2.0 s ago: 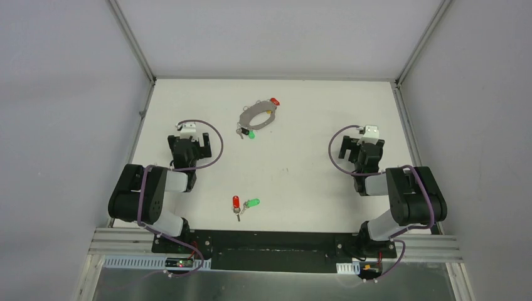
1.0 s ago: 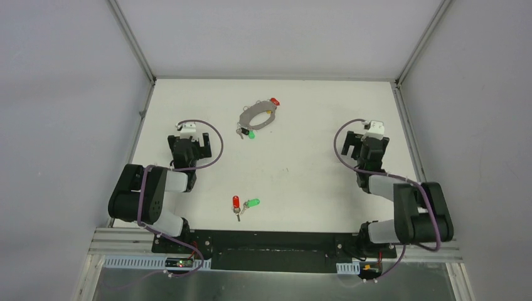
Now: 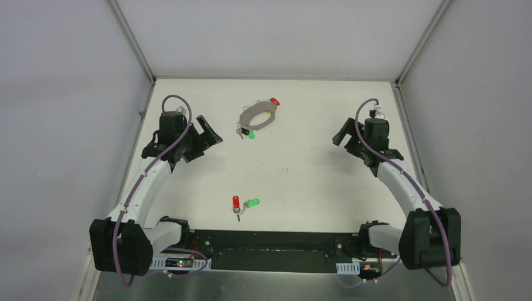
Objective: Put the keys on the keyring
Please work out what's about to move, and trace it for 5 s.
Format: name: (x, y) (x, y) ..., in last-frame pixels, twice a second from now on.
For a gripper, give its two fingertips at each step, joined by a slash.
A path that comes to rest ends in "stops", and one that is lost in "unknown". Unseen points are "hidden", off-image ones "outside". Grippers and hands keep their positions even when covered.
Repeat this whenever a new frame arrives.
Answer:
metal keyring plate with tagged keys: (258, 116) (258, 116) (258, 116) (263, 124) (269, 134) (276, 144) (281, 149) (286, 154) (291, 158) (291, 158) (294, 165)
robot's left gripper: (204, 150)/(222, 137) (216, 156)/(230, 142) (219, 157)/(232, 144) (222, 158)/(234, 145) (224, 161)/(235, 148) (234, 168)/(246, 156) (248, 168)/(263, 160) (240, 160)/(260, 156) (267, 149)/(280, 145) (274, 152)/(284, 149) (279, 164)/(285, 162)
robot's right gripper: (334, 138)/(353, 148) (285, 119)/(300, 124) (260, 112)/(262, 112) (263, 119)/(263, 119) (268, 126)/(268, 126) (283, 147)/(283, 148) (302, 164)/(302, 164) (320, 153)/(326, 155) (314, 157)/(324, 164) (310, 146)/(317, 152) (304, 148)/(308, 151)

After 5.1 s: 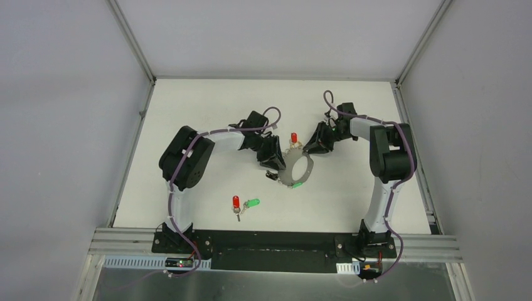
metal keyring plate with tagged keys: (294, 166) (294, 167) (294, 168) (293, 169) (293, 169) (293, 169) (293, 169) (293, 170) (297, 161) (299, 147) (297, 144)
robot's left gripper: (281, 168)/(286, 166) (270, 167)/(281, 166) (242, 162)/(262, 161) (243, 171)/(260, 167) (245, 172)/(262, 168) (245, 173)/(262, 169) (245, 174)/(261, 169) (245, 174)/(261, 169) (243, 174)/(260, 169) (239, 164)/(257, 161) (243, 155)/(260, 158)
robot's right gripper: (304, 149)/(307, 152) (308, 157)/(313, 161) (311, 157)/(320, 161) (308, 148)/(312, 151) (305, 145)/(308, 146) (305, 148)/(306, 148) (304, 148)/(305, 149) (304, 150)/(304, 150) (304, 138)/(304, 138) (302, 124)/(303, 124) (305, 124)/(305, 124)

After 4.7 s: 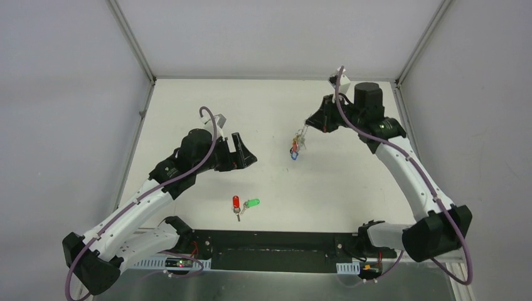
metal keyring plate with tagged keys: (298, 141) (295, 146) (288, 164) (286, 165) (284, 167) (283, 168) (283, 169) (284, 172) (280, 169) (278, 169) (273, 167)
robot's left gripper: (239, 159)/(256, 159) (252, 149)/(265, 158) (267, 142)/(274, 155) (275, 145)/(277, 153) (275, 153)/(277, 162) (280, 156)/(280, 163) (282, 156)/(283, 162) (283, 154)/(284, 160) (283, 150)/(284, 155) (283, 154)/(283, 154) (274, 152)/(274, 152)
robot's right gripper: (306, 121)/(306, 121) (299, 127)/(299, 127) (292, 140)/(292, 140) (286, 151)/(286, 151) (283, 154)/(283, 154) (283, 154)/(283, 154) (283, 155)/(283, 154) (283, 155)/(283, 154) (283, 154)/(283, 154) (283, 154)/(283, 153) (286, 165)/(284, 143)

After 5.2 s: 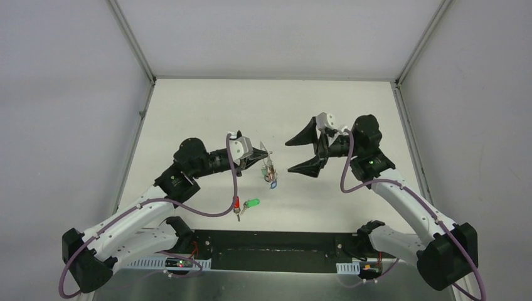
metal keyring plate with tagged keys: (269, 166) (264, 175) (254, 156) (241, 160) (229, 165) (217, 168) (209, 171) (209, 172) (211, 173) (221, 175) (239, 166)
key with green tag: (251, 204) (251, 204) (251, 204) (251, 204) (251, 204) (251, 204) (251, 204) (251, 204) (253, 202) (265, 193) (281, 179)
robot's left gripper: (268, 152)/(268, 152) (262, 154)/(262, 154) (248, 137)/(248, 137) (231, 141)/(231, 141) (212, 147)/(212, 147) (207, 153)/(207, 153) (205, 156)/(205, 156) (205, 157)/(205, 157) (205, 158)/(205, 158) (220, 159)/(220, 159) (239, 149)/(239, 149)
robot's right gripper: (288, 168)/(285, 144) (288, 173)/(288, 148) (294, 155)/(301, 142) (299, 143)/(311, 150) (279, 166)/(292, 174) (254, 191)/(260, 193) (248, 198)/(253, 199) (248, 202)/(249, 202) (250, 201)/(250, 201) (267, 186)/(267, 186) (287, 171)/(287, 171)

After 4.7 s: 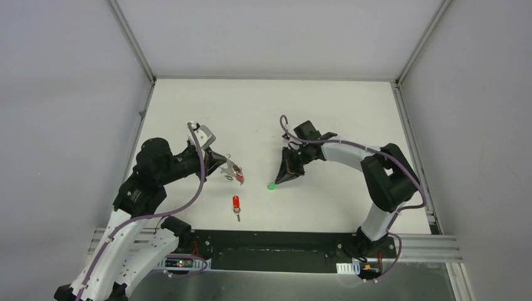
metal keyring plate with tagged keys: (232, 170) (244, 164) (264, 177) (265, 176) (266, 180) (269, 185) (272, 188) stops
key with green tag: (273, 185) (286, 175) (298, 171) (299, 169) (295, 174) (290, 181) (283, 187) (280, 187) (278, 188) stops
robot's left gripper: (227, 156)/(227, 156) (244, 148)/(244, 148) (260, 158)/(260, 158) (265, 162)/(265, 162) (268, 169)/(268, 169) (270, 172)/(270, 172) (272, 176)/(272, 176) (274, 179)/(274, 179) stops
robot's right gripper: (276, 182)/(276, 182) (290, 167)/(290, 167) (300, 168)/(301, 168) (303, 162)/(303, 162) (296, 167)/(296, 167) (293, 175)/(293, 175) (284, 183)/(284, 183) (281, 182)/(281, 182) stops

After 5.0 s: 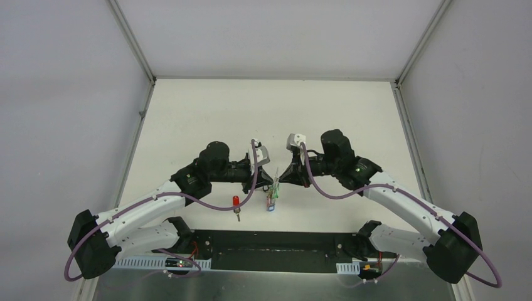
metal keyring plate with tagged keys: (273, 191) (274, 192) (274, 192) (274, 193) (274, 195) (274, 196) (274, 196) (274, 195) (276, 197) (282, 199) (287, 202)
key with green tag: (276, 188) (276, 189) (277, 190) (277, 194) (277, 197) (278, 198) stops
robot's left gripper: (275, 181)/(275, 181) (275, 181)/(275, 181) (275, 181)/(275, 181) (274, 182)/(274, 182) (275, 184)/(275, 184) (275, 184)/(275, 184) (275, 184)/(275, 184) (275, 184)/(275, 184) (268, 173)/(270, 187) (274, 177)/(276, 191) (285, 181)/(286, 192)
robot's right gripper: (279, 179)/(279, 179) (279, 182)/(280, 175) (280, 188)/(285, 163) (282, 185)/(281, 171) (279, 188)/(278, 178) (276, 184)/(275, 177) (277, 187)/(275, 179) (275, 184)/(275, 183) (277, 186)/(277, 186) (288, 190)/(288, 190) (291, 192)/(291, 192)

